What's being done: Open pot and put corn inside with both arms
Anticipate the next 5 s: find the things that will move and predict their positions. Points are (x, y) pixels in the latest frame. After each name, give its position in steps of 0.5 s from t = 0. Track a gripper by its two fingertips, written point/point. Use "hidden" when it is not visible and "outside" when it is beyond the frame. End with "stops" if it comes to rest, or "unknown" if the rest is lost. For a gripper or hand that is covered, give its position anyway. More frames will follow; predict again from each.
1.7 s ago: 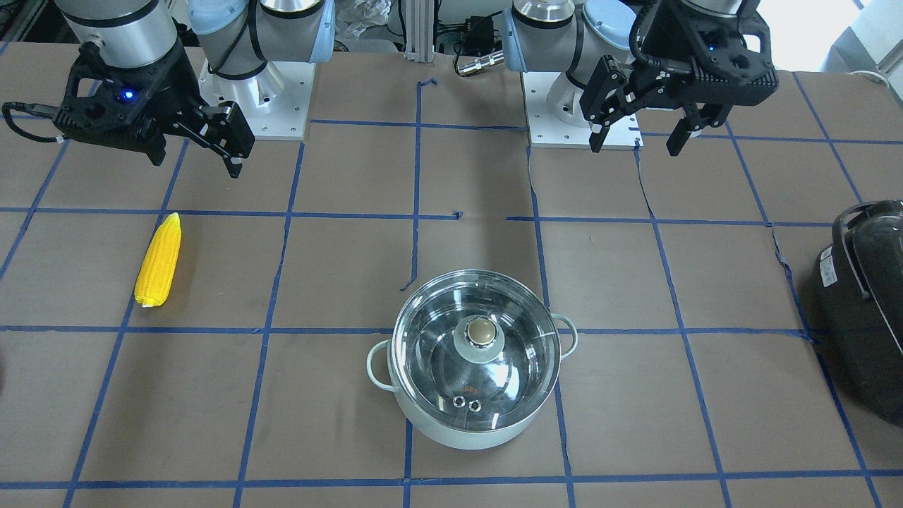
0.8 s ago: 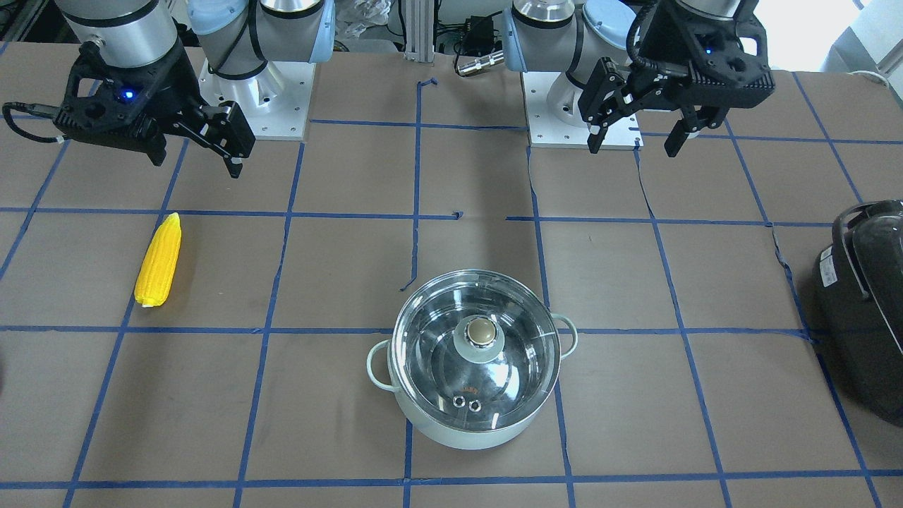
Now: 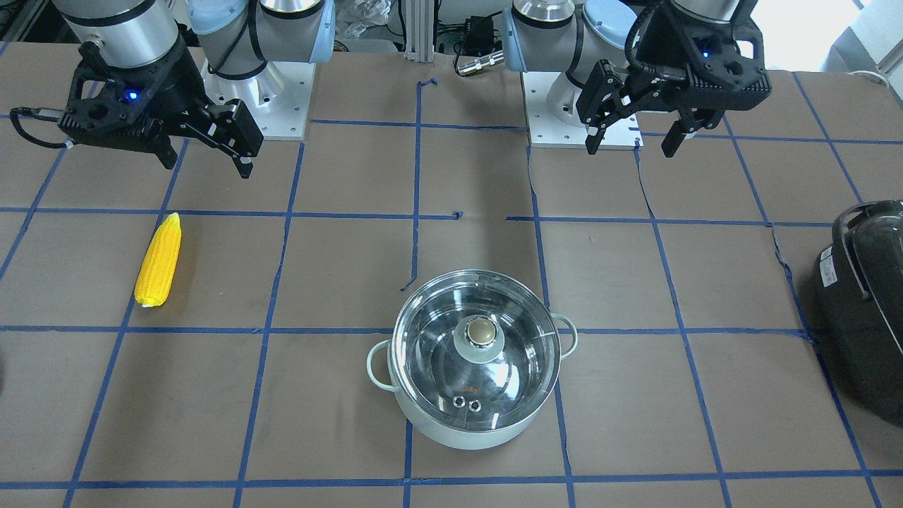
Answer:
robot's left gripper: (662, 154)/(592, 151) (662, 155)/(592, 153) (666, 161)/(596, 160) (665, 159)/(595, 158) (664, 159)/(594, 158) (663, 160)/(593, 159) (645, 186)/(575, 186) (542, 283)/(475, 286) (509, 335)/(450, 339) (506, 339)/(450, 342) (497, 340)/(456, 342)
robot's right gripper: (245, 174)/(176, 166) (244, 174)/(175, 165) (243, 175)/(174, 165) (243, 177)/(173, 167) (242, 178)/(171, 169) (244, 176)/(174, 167) (244, 177)/(174, 168) (209, 196)/(141, 186) (152, 227)/(91, 217) (166, 251)/(115, 243) (180, 250)/(130, 245)

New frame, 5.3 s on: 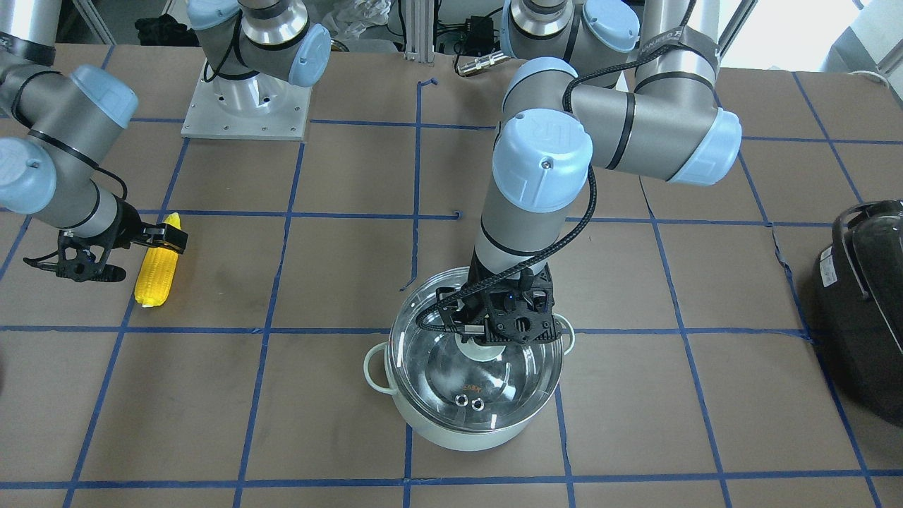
yellow corn cob: (158, 260) (152, 263) (147, 266) (168, 274) (293, 303) (383, 328) (455, 349) (473, 350) (465, 358) stops
glass pot lid: (476, 347) (560, 334) (644, 321) (711, 315) (709, 340) (702, 344) stops
robot's left gripper: (497, 336)/(464, 338) (536, 321)/(501, 323) (711, 301)/(678, 305) (760, 321)/(732, 325) (738, 340)/(712, 344) (718, 335)/(694, 339) (724, 331)/(695, 337) (742, 313)/(696, 325) (743, 279)/(694, 292) (704, 207)/(646, 222) (632, 148)/(566, 156)
robot's right gripper: (179, 250)/(130, 245) (182, 259)/(136, 254) (166, 265)/(144, 263) (156, 288)/(129, 284) (295, 299)/(273, 294) (417, 320)/(395, 316) (463, 336)/(442, 333) (476, 339)/(456, 338) (490, 336)/(439, 334) (460, 324)/(394, 319) (311, 278)/(243, 270)

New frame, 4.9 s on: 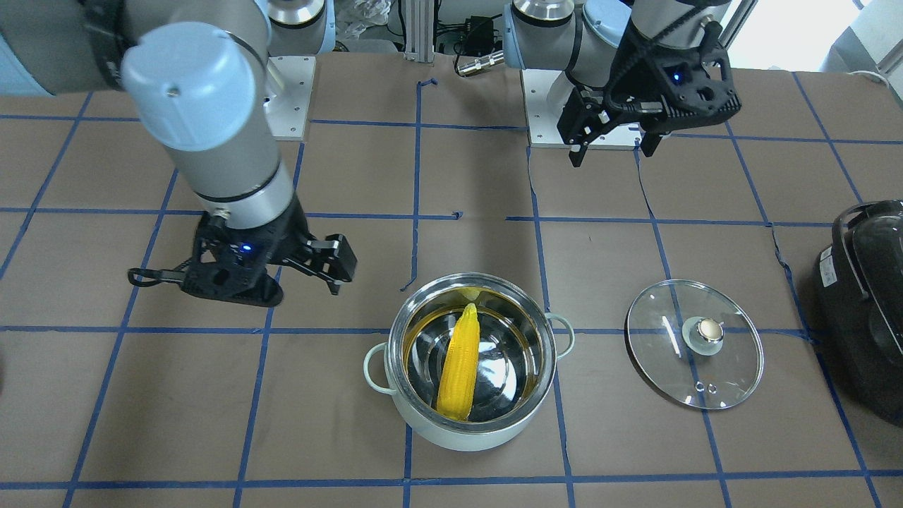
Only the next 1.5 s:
robot's left gripper: (643, 155)/(579, 165) (620, 148)/(549, 144) (644, 144)/(572, 142) (662, 141)/(589, 141)
robot's right gripper: (346, 293)/(278, 284) (235, 226)/(166, 221) (218, 191)/(150, 179) (226, 183)/(156, 172)

